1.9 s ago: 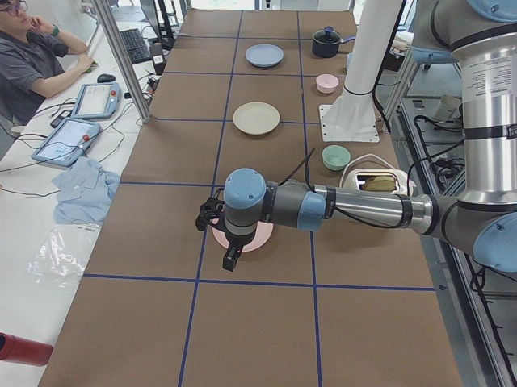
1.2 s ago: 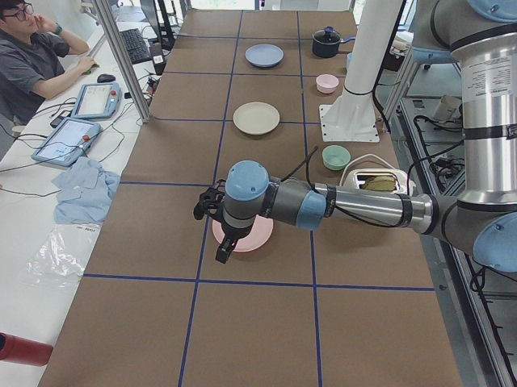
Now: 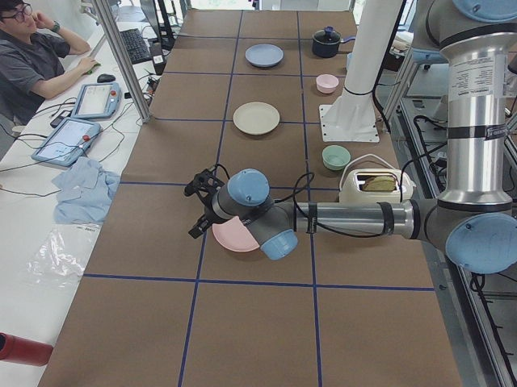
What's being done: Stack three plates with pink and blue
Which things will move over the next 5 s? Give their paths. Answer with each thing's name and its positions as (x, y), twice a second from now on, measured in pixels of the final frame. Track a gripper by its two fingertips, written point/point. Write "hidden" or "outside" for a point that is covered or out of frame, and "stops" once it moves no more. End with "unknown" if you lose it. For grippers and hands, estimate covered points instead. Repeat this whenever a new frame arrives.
pink plate: (243, 225) (243, 225) (243, 225) (243, 225) (243, 225) (240, 190) (236, 155) (237, 130) (245, 125) (252, 120) (256, 117)
left gripper: (190, 233)/(195, 237) (209, 245)/(213, 246) (228, 256)/(232, 256) (237, 260)/(240, 258) (241, 260)/(245, 257) (235, 222)/(238, 219) (229, 182)/(232, 180) (228, 154)/(231, 152) (238, 145)/(241, 143) (247, 135)/(250, 134) (251, 130)/(254, 129)
right gripper: outside outside (253, 9)/(256, 9) (253, 9)/(256, 9) (253, 10)/(256, 10) (253, 11)/(256, 11) (253, 11)/(257, 11) (254, 13)/(257, 13) (254, 14)/(257, 14) (254, 15)/(258, 15) (258, 23)/(261, 22)

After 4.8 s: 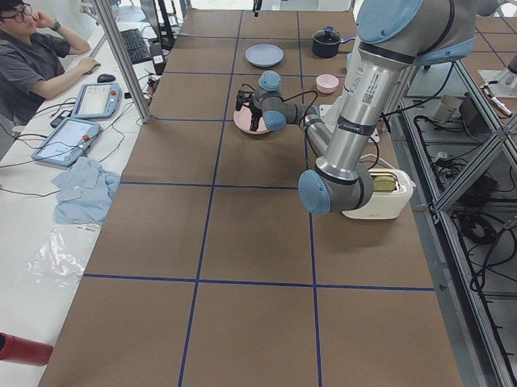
blue plate: (264, 55) (264, 55) (264, 55) (265, 56) (265, 58) (250, 57) (250, 76) (256, 100) (258, 113) stops
left gripper: (252, 131)/(254, 129) (250, 129)/(253, 128) (248, 127)/(252, 127) (248, 127)/(252, 128) (248, 127)/(252, 128) (246, 129)/(250, 130) (238, 135)/(242, 137) (228, 142)/(232, 145) (224, 146)/(228, 149) (222, 153)/(226, 155) (218, 169)/(223, 171)
right gripper: (254, 16)/(258, 16) (261, 29)/(264, 29) (265, 40)/(268, 39) (264, 44)/(266, 43) (262, 49)/(264, 47) (248, 49)/(251, 47) (250, 63)/(253, 62) (257, 82)/(260, 82) (258, 90)/(261, 90) (250, 80)/(253, 80) (238, 53)/(242, 53)

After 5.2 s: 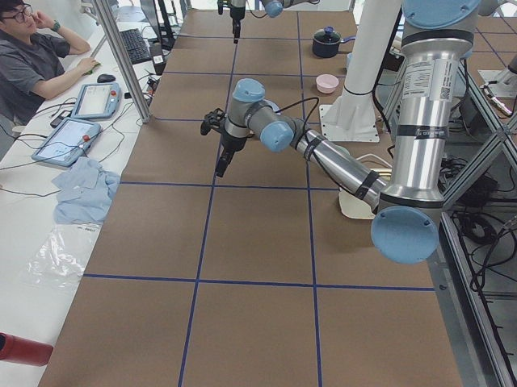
left gripper: (217, 175)/(221, 177) (219, 214)/(224, 215) (222, 253)/(228, 254) (224, 288)/(231, 289) (227, 292)/(233, 293) (230, 296)/(236, 298) stops

